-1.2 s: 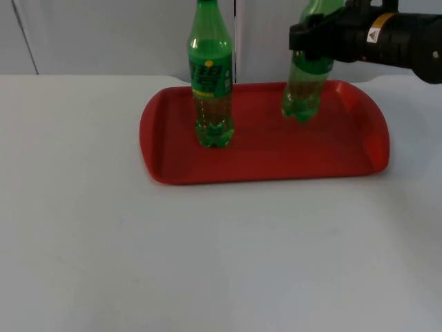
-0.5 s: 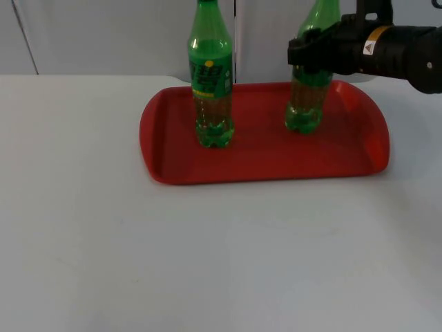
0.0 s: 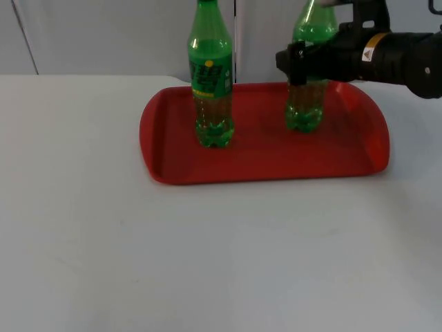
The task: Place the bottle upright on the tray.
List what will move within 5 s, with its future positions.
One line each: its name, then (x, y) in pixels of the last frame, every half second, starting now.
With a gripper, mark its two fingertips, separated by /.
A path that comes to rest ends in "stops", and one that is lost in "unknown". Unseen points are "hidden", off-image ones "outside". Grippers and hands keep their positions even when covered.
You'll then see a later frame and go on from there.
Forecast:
robot's right gripper: (290, 59)/(336, 50) (292, 67)/(338, 58) (307, 111)/(353, 99) (309, 167)/(358, 152) (348, 131)/(407, 117) (423, 62)/outside outside outside stops

